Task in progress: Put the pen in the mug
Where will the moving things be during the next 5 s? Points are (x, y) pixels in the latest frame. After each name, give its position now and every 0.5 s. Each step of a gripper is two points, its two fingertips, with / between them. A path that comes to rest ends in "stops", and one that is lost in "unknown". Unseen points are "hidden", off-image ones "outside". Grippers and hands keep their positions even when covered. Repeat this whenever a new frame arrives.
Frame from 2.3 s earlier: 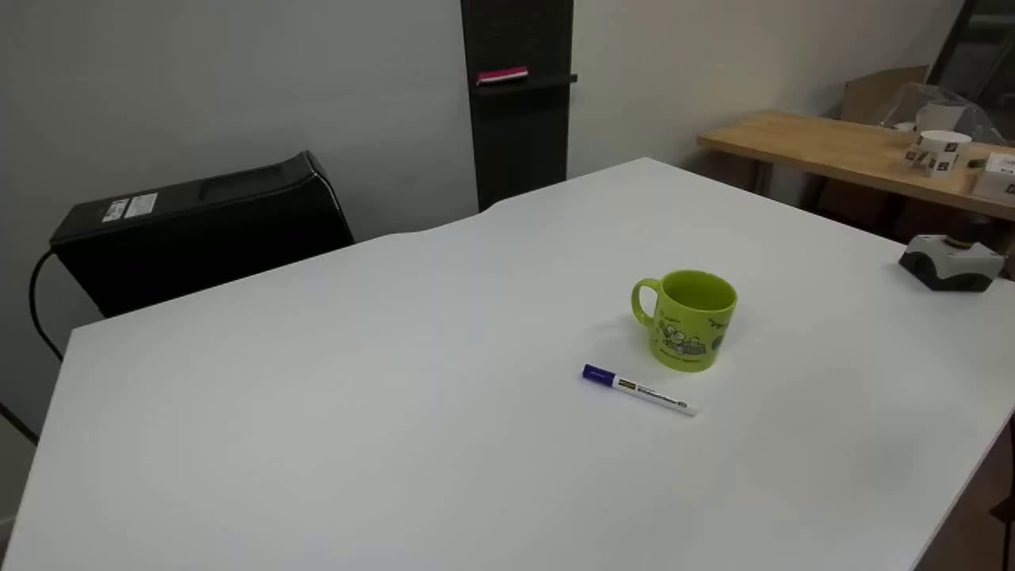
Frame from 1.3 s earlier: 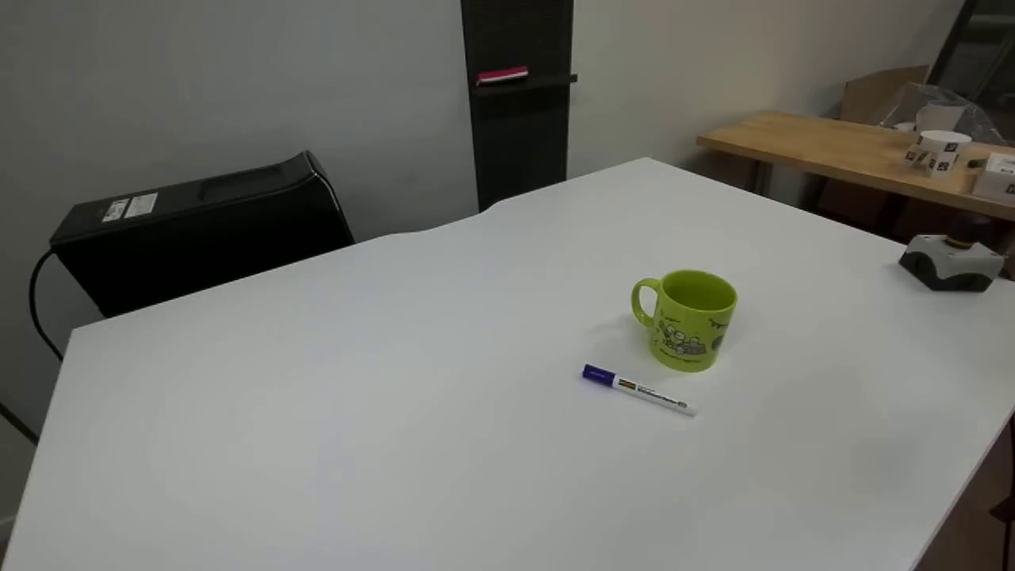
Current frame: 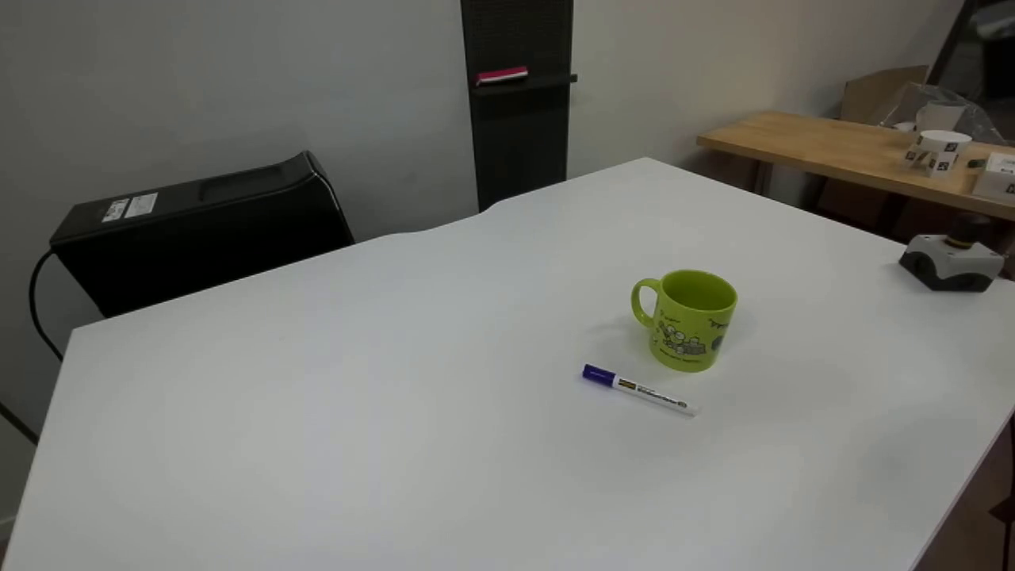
gripper: outside (882, 151)/(814, 177) (801, 182)/(768, 224) (761, 179)/(744, 233) (760, 180)/(742, 234) (760, 186)/(744, 241) (729, 235)/(709, 290) (713, 274)/(694, 328) (707, 292)/(689, 346) (699, 311)/(683, 367) (696, 311)/(678, 366)

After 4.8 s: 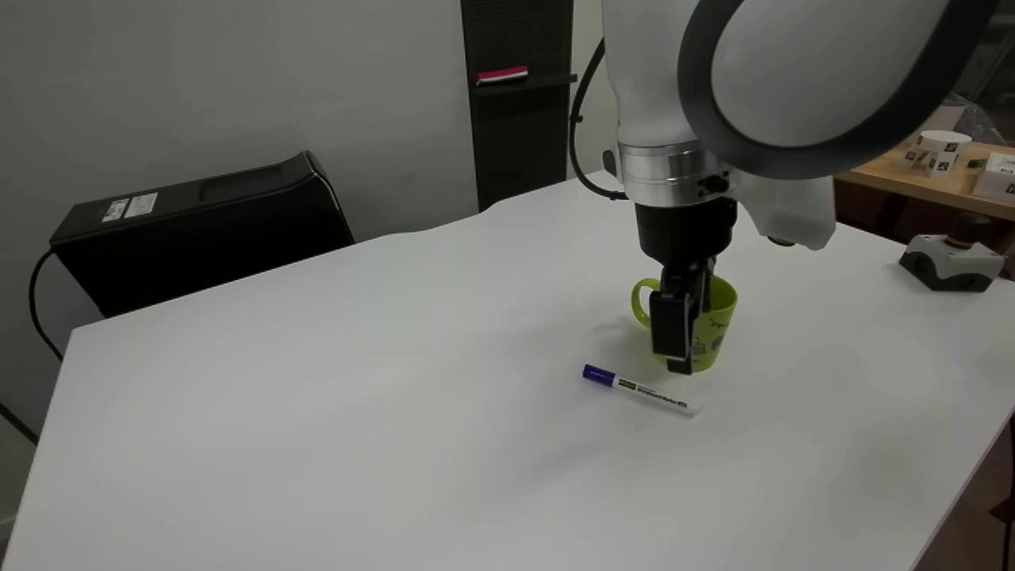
green printed mug: (687, 320) (687, 319) (687, 319) (687, 319) (687, 319) (687, 319) (687, 319) (693, 313) (703, 303) stops
gripper: (696, 312)/(679, 368) (695, 310)/(676, 364) (686, 311)/(663, 364) (672, 315)/(645, 367) (666, 323)/(639, 373) (663, 335)/(633, 387) (665, 353)/(634, 407) (674, 355)/(643, 409) (698, 344)/(667, 393) (679, 339)/(647, 388) (656, 342)/(628, 394)

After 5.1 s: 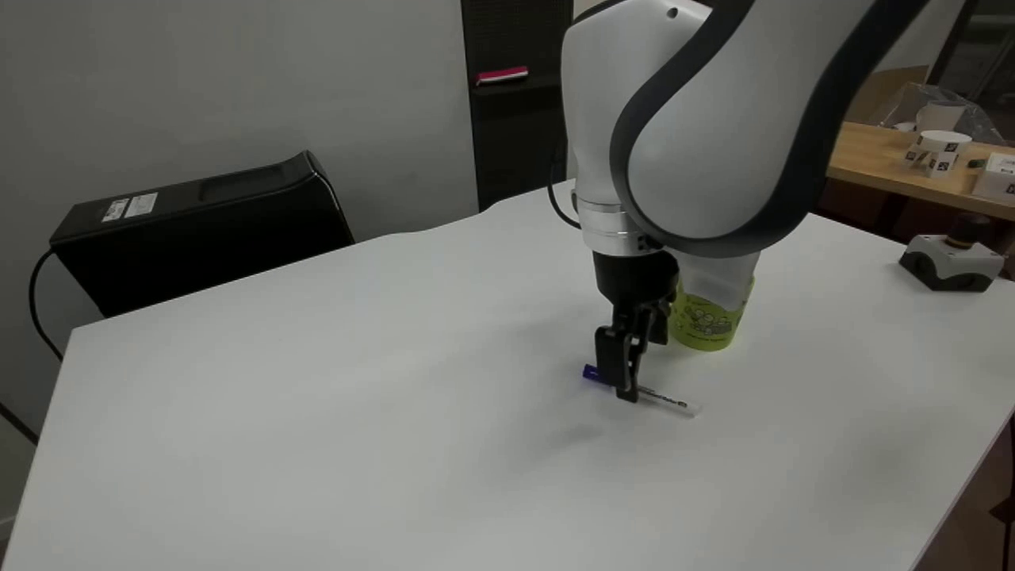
white marker pen with blue cap: (639, 390) (639, 390) (639, 390) (639, 390) (642, 385) (648, 377) (651, 356) (658, 320) (679, 266) (694, 227) (690, 226)
gripper: (655, 344)/(628, 396) (654, 344)/(627, 396) (657, 351)/(631, 403) (656, 357)/(633, 407) (647, 376)/(636, 401) (648, 376)/(642, 388) (655, 364)/(649, 375) (654, 324)/(648, 335) (680, 266)/(672, 276) (696, 217)/(689, 227) (690, 228)/(681, 240)

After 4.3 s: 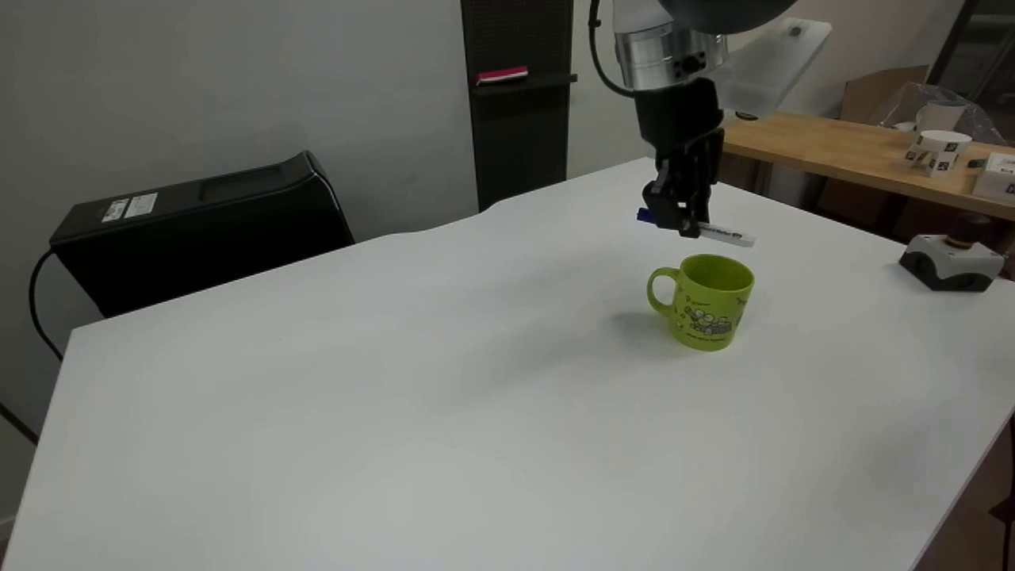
white marker pen with blue cap: (695, 227) (691, 226) (688, 225) (692, 251) (700, 265) (705, 271) (708, 278) (691, 295) (680, 301) stops
green printed mug: (704, 301) (704, 301) (704, 301) (704, 304) (708, 306) (705, 305) (699, 303) (683, 299) (681, 305) stops
gripper: (695, 229)/(688, 239) (692, 223)/(683, 234) (689, 222)/(679, 234) (694, 250)/(683, 261) (704, 263)/(694, 274) (705, 263)/(694, 274) (713, 255)/(687, 277) (727, 246)/(678, 289) (720, 255)/(672, 301) (727, 246)/(681, 294) (742, 230)/(698, 281)

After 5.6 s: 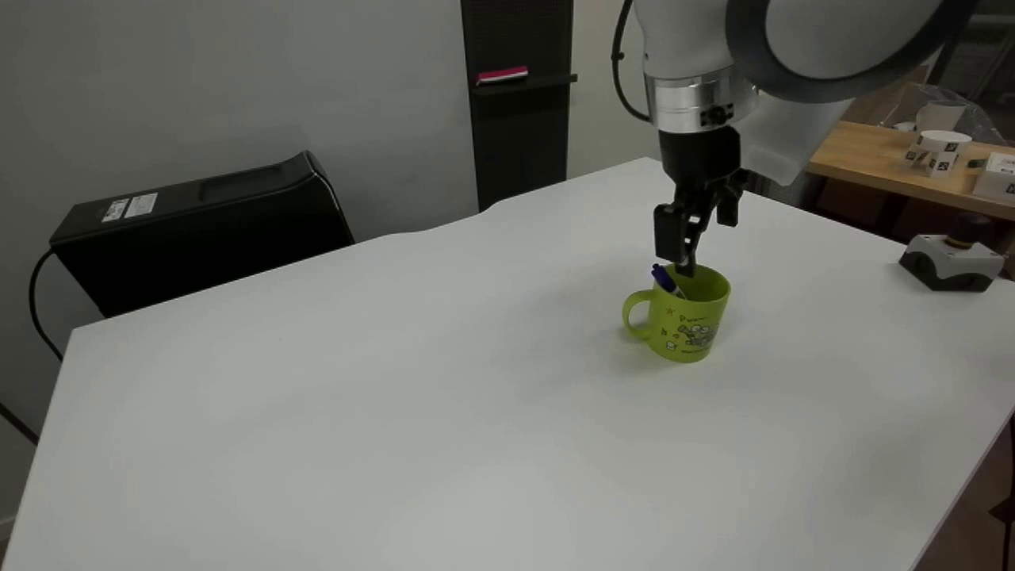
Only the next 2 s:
gripper: (723, 225)/(686, 271) (689, 252)/(660, 297) (668, 259)/(641, 307) stops

